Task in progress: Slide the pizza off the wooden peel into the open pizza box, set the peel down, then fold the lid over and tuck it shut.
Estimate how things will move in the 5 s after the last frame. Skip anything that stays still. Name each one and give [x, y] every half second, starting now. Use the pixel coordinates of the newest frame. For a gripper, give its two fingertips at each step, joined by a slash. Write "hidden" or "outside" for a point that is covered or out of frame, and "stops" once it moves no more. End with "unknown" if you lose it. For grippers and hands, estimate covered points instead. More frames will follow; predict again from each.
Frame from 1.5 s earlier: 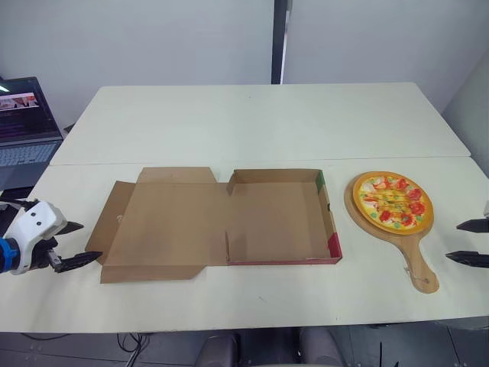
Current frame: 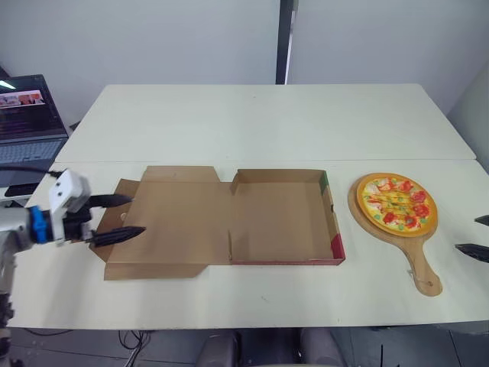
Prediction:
toy pizza: [395, 202] [395, 202] [395, 202] [393, 201] [388, 199] [391, 195] [392, 184] [393, 173] [340, 151] [321, 160] [319, 167]
wooden pizza peel: [393, 219] [393, 219] [393, 219] [392, 219] [389, 214] [393, 210] [394, 199] [396, 188] [346, 164] [329, 166] [335, 163]
left gripper: [133, 200]/[147, 229] [183, 196]/[188, 233] [232, 192]/[230, 237] [269, 188]/[262, 239] [253, 184]/[250, 231] [232, 178]/[235, 221] [228, 178]/[231, 220] [223, 177]/[227, 219] [208, 186]/[215, 226] [205, 190]/[213, 231] [206, 190]/[213, 230]
right gripper: [474, 220]/[455, 245] [456, 228]/[433, 250] [439, 235]/[412, 255] [423, 243]/[396, 258] [415, 246]/[402, 250] [421, 241]/[410, 246] [425, 229]/[414, 235] [429, 216]/[418, 224] [398, 180]/[386, 196] [379, 177]/[371, 193] [384, 172]/[376, 188]

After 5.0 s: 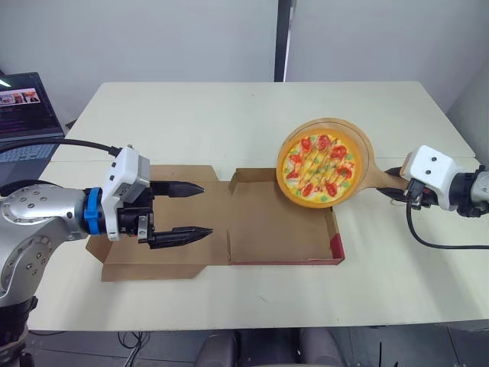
toy pizza: [319, 167] [300, 195] [281, 222] stops
wooden pizza peel: [335, 163] [356, 146] [377, 129] [419, 174] [426, 203] [426, 209] stops
left gripper: [206, 190]/[213, 230] [209, 191]/[216, 231] [212, 191]/[219, 232] [223, 181]/[229, 224] [249, 179]/[253, 226] [266, 177]/[267, 226] [260, 170]/[263, 216] [211, 166]/[231, 197] [149, 220]/[164, 239] [127, 260]/[125, 279] [124, 255]/[126, 281]
right gripper: [384, 172]/[376, 188] [404, 162]/[394, 177] [425, 153]/[413, 167] [452, 206]/[439, 214] [452, 236]/[440, 240] [449, 245]/[436, 249] [481, 232]/[453, 239] [404, 167]/[380, 196] [319, 157]/[314, 195] [288, 160]/[292, 201] [275, 160]/[283, 203]

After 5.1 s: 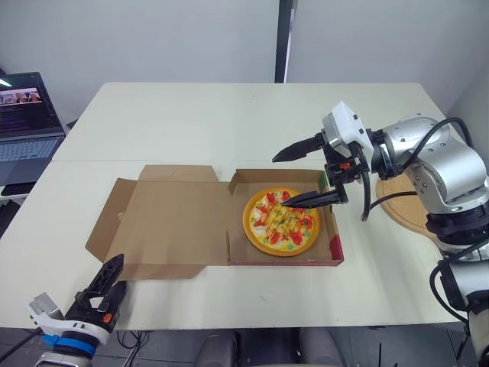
toy pizza: [281, 222] [281, 222] [281, 222] [280, 221] [277, 219] [277, 218] [273, 219] [267, 220] [256, 219] [245, 219] [243, 219]
cardboard pizza box: [215, 222] [214, 220] [212, 219] [209, 215] [201, 203] [201, 201] [215, 188] [236, 173] [243, 173] [249, 173] [247, 172]
left gripper: [124, 254]/[127, 281] [126, 256]/[128, 272] [128, 258]/[129, 264] [125, 250]/[126, 256] [119, 229]/[121, 235] [120, 223]/[121, 229] [138, 188]/[138, 194] [164, 141]/[162, 146] [183, 129]/[180, 133] [200, 118]/[197, 121] [197, 117]/[194, 120]
right gripper: [272, 161]/[280, 204] [272, 158]/[281, 202] [273, 156]/[281, 200] [276, 152]/[282, 195] [288, 145]/[289, 182] [309, 154]/[316, 180] [321, 172]/[325, 187] [328, 195]/[325, 199] [316, 212]/[314, 216] [305, 224]/[304, 228] [317, 162]/[308, 173]

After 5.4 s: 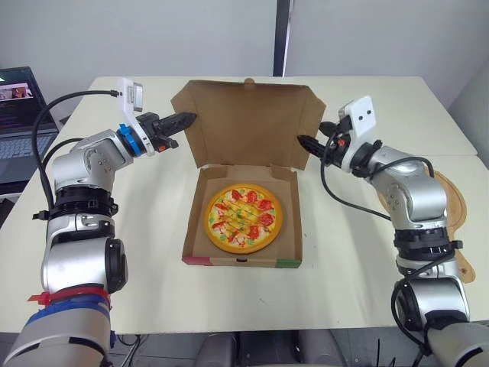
toy pizza: [243, 219] [244, 218] [248, 215] [255, 214] [256, 217] [256, 220] stops
cardboard pizza box: [246, 171] [245, 168] [250, 160] [256, 159] [258, 170] [258, 184] [257, 203] [257, 215] [257, 220] stops
left gripper: [196, 115]/[193, 119] [198, 112]/[195, 115] [202, 104]/[199, 108] [207, 103]/[204, 107] [209, 115]/[206, 119] [207, 133]/[204, 137] [201, 159]/[199, 163] [195, 179]/[193, 181] [194, 189]/[191, 189] [195, 191]/[192, 192] [198, 204]/[192, 196]
right gripper: [319, 125]/[297, 138] [306, 124]/[302, 127] [311, 114]/[307, 116] [318, 114]/[314, 116] [320, 129]/[316, 132] [319, 149]/[315, 151] [319, 169]/[315, 171] [322, 186]/[318, 189] [335, 185]/[326, 189] [365, 159]/[346, 168] [345, 162]/[332, 170]

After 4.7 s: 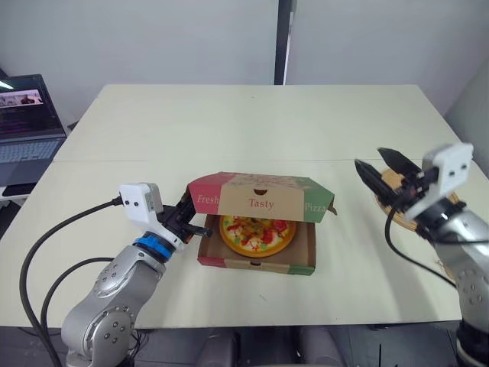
left gripper: [196, 193]/[193, 193] [199, 212]/[191, 198] [177, 190]/[166, 179] [213, 191]/[207, 186] [250, 200]/[249, 197] [252, 205]/[251, 202] [252, 218]/[250, 215] [250, 222]/[249, 219] [253, 226]/[251, 223] [255, 233]/[254, 230] [252, 236]/[251, 233]
right gripper: [377, 148]/[355, 160] [324, 171]/[316, 176] [302, 185]/[300, 188] [305, 185]/[303, 188] [319, 207]/[317, 210] [326, 228]/[325, 231] [326, 238]/[325, 241] [328, 235]/[324, 252] [305, 230]/[297, 268] [310, 226]/[299, 262] [332, 230]/[319, 262]

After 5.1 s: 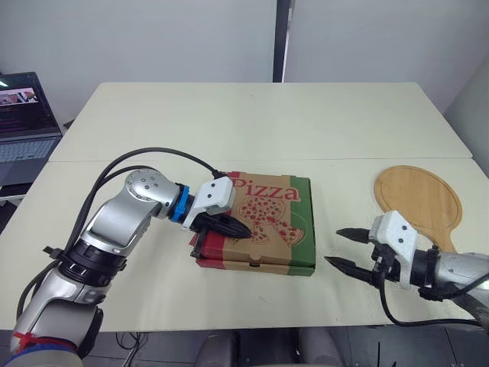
cardboard pizza box: [257, 223] [257, 223] [257, 223] [257, 223] [262, 223] [263, 222] [263, 222] [264, 223] [270, 224] stops
left gripper: [252, 236]/[251, 233] [252, 236]/[251, 233] [203, 212]/[202, 209] [199, 238]/[198, 235] [206, 236]/[204, 233] [204, 216]/[202, 213] [204, 210]/[202, 207] [207, 214]/[206, 211] [215, 239]/[214, 235] [216, 233]/[215, 229] [216, 227]/[215, 224]
right gripper: [335, 232]/[324, 257] [300, 227]/[299, 230] [267, 229]/[266, 232] [265, 229]/[264, 232] [263, 229]/[262, 232] [265, 234]/[265, 237] [281, 216]/[280, 219] [302, 202]/[301, 205] [324, 217]/[322, 220] stops

